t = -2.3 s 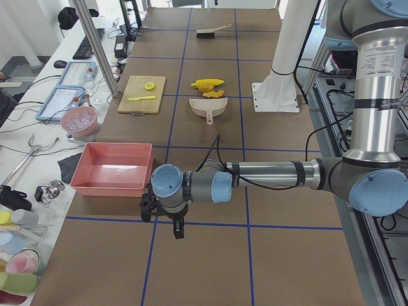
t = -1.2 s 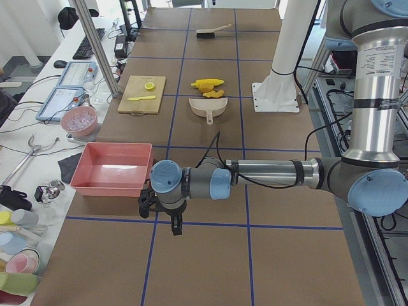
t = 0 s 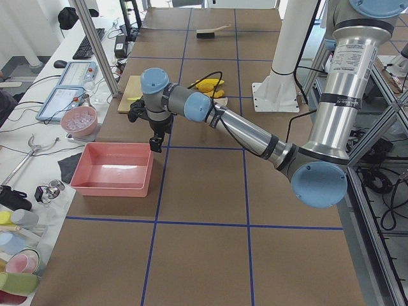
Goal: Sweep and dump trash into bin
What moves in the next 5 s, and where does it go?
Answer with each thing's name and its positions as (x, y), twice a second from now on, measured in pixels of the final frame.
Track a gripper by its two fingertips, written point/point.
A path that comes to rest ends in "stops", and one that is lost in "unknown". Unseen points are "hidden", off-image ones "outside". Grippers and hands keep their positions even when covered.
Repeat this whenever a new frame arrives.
robot's left gripper: (159, 153)/(168, 135) (163, 131)/(175, 117) (171, 111)/(188, 103) (181, 102)/(198, 98) (190, 99)/(207, 98) (199, 102)/(216, 102) (203, 110)/(219, 110) (203, 113)/(219, 114) (202, 118)/(217, 118) (202, 121)/(218, 121) (202, 122)/(217, 122)
robot's right gripper: (214, 5)/(214, 0) (218, 7)/(218, 3) (222, 13)/(222, 9) (223, 18)/(223, 13) (225, 23)/(225, 19) (226, 28)/(225, 24) (225, 32)/(225, 27) (225, 34)/(224, 30) stops

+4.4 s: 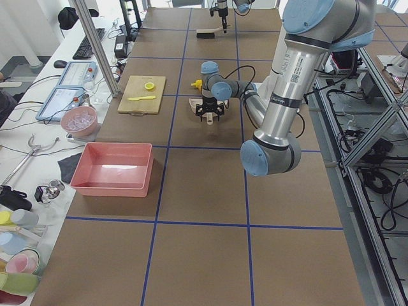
hand brush with black bristles: (211, 32) (211, 32) (209, 33) (206, 35) (203, 37) (200, 39) (196, 40) (193, 41) (191, 42) (188, 42) (186, 46)
robot's left gripper: (202, 120)/(217, 120) (202, 122)/(217, 121) (203, 122)/(217, 122) (207, 122)/(213, 122) (208, 123)/(213, 123) stops
robot's right gripper: (225, 34)/(225, 32) (226, 34)/(225, 33) (225, 34)/(225, 33) (225, 34)/(224, 33) (220, 36)/(219, 35) (214, 40)/(214, 38) (211, 40)/(210, 39) (210, 39)/(209, 37) (208, 41)/(207, 39) (204, 42)/(203, 40) (201, 45)/(201, 43)

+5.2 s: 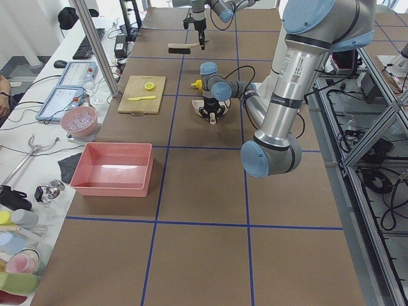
hand brush with black bristles: (186, 48) (193, 58) (199, 67) (203, 69) (208, 70) (212, 71) (211, 71) (212, 71) (213, 73) (216, 75) (219, 79)
robot's right gripper: (202, 49)/(203, 47) (213, 63)/(212, 61) (217, 67)/(216, 66) (222, 67)/(221, 66) (228, 68)/(227, 68) (229, 70)/(228, 70) (228, 70)/(228, 69) (227, 69)/(227, 69) (228, 71)/(229, 71) (233, 74)/(233, 74) (237, 78)/(237, 78)

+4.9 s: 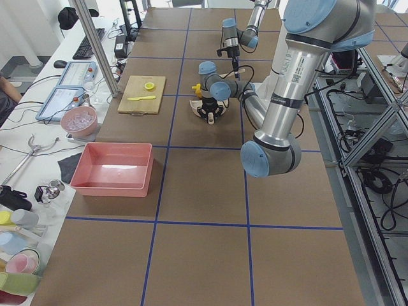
hand brush with black bristles: (219, 78) (219, 81) (218, 83) (217, 86) (216, 84) (214, 82) (212, 77) (215, 80) (218, 85) (218, 88) (217, 91)
yellow toy corn cob: (208, 87) (208, 90) (207, 93) (207, 96) (207, 96) (207, 96) (207, 96) (207, 96) (207, 96) (206, 98) (206, 100)
brown toy potato: (203, 93) (201, 96) (200, 99) (199, 102) (199, 102) stops
robot's right gripper: (237, 78)/(237, 78) (237, 81)/(237, 81) (237, 83)/(237, 83) (236, 85)/(236, 85) (235, 86)/(235, 86) (232, 83)/(232, 83) (228, 76)/(228, 76) (235, 80)/(235, 80) (237, 83)/(236, 84) (236, 85)/(235, 85) (236, 89)/(235, 90)

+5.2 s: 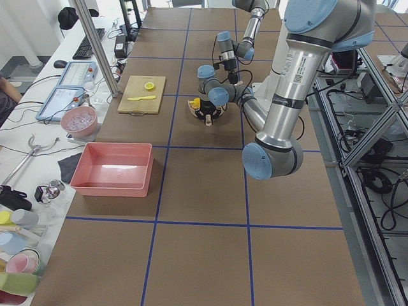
beige dustpan: (207, 110) (207, 110) (207, 110) (207, 110) (205, 110) (204, 110) (203, 110) (192, 110) (182, 118) (173, 127) (160, 137)
hand brush with black bristles: (217, 92) (217, 94) (217, 93) (218, 91) (212, 83) (206, 74) (200, 66) (189, 47) (190, 40) (193, 36) (197, 34)
yellow toy corn cob: (206, 101) (205, 102) (205, 102) (205, 103) (204, 102) (203, 101) (202, 101) (190, 100) (181, 106) (172, 113) (160, 122)
brown toy potato: (199, 106) (199, 106) (199, 107) (200, 108) (198, 108) (197, 107) (196, 107) (184, 107) (173, 115) (162, 124) (156, 130)
robot's left gripper: (206, 124)/(211, 123) (205, 124)/(211, 124) (205, 124)/(211, 124) (205, 126)/(211, 126) (204, 126)/(210, 126) (204, 126)/(210, 127) (200, 127)/(206, 128) (192, 129)/(198, 128) (183, 136)/(189, 135) (172, 147)/(179, 146) (165, 164)/(173, 163)
robot's right gripper: (236, 91)/(234, 91) (235, 93)/(234, 92) (235, 93)/(234, 92) (235, 91)/(234, 91) (236, 88)/(235, 87) (230, 78)/(229, 78) (216, 60)/(216, 60) (204, 45)/(205, 45) (203, 35)/(204, 35) (208, 35)/(209, 35) (213, 35)/(213, 34)

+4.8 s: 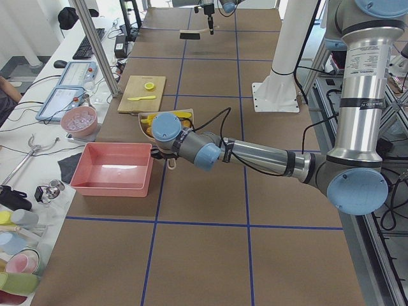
beige dustpan: (167, 132) (150, 146) (133, 160) (129, 164) (124, 168) (124, 171) (125, 173) (125, 174) (125, 175) (123, 176) (121, 177)
hand brush with black bristles: (196, 34) (198, 34) (201, 34) (202, 32) (203, 31) (205, 30) (206, 30) (205, 31) (206, 33) stops
yellow toy corn cob: (166, 117) (151, 130) (136, 141) (131, 146) (126, 152) (127, 158) (128, 162) (129, 163) (128, 161) stops
brown toy potato: (156, 130) hidden hidden hidden hidden hidden hidden hidden hidden (117, 167) hidden
toy ginger root: (178, 126) (161, 139) (145, 151) hidden hidden (132, 171) (133, 171) (134, 170) (135, 169) (134, 168) (131, 170)
robot's left gripper: (168, 157)/(175, 156) (155, 173)/(163, 172) (133, 189)/(141, 188) (122, 196)/(131, 195) (120, 197)/(128, 196) (120, 198)/(128, 197) (118, 197)/(126, 196) (115, 197)/(123, 196) (113, 198)/(121, 197) (107, 197)/(116, 196) (102, 196)/(110, 195)
robot's right gripper: (212, 35)/(212, 35) (215, 34)/(214, 34) (217, 35)/(216, 34) (218, 33)/(218, 32) (219, 31)/(219, 30) (221, 31)/(221, 30) (220, 32)/(220, 31) (220, 33)/(220, 32) stops

